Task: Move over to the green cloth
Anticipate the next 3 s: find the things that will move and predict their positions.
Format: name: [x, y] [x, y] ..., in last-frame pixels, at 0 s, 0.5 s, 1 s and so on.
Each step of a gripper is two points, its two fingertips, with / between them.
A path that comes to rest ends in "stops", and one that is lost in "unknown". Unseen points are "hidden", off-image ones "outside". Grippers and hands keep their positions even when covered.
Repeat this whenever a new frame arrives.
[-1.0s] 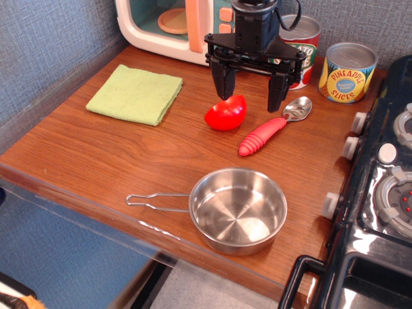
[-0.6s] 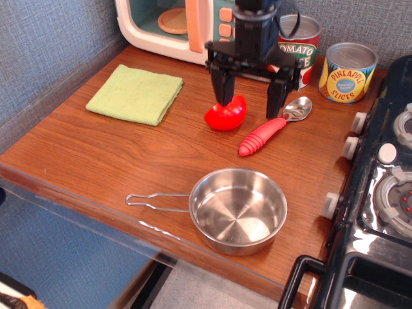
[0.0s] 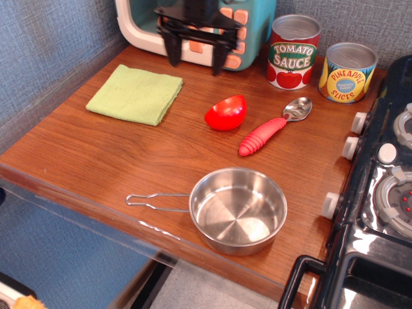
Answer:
green cloth: [136, 95] [136, 95] [136, 95] [134, 102] [133, 109] [133, 112] [134, 113]
black robot gripper: [174, 65]/[216, 75] [143, 76]/[177, 86] [124, 92]/[155, 103] [123, 100]/[155, 111] [123, 107]/[155, 120] [116, 108]/[150, 124] [110, 107]/[146, 125]

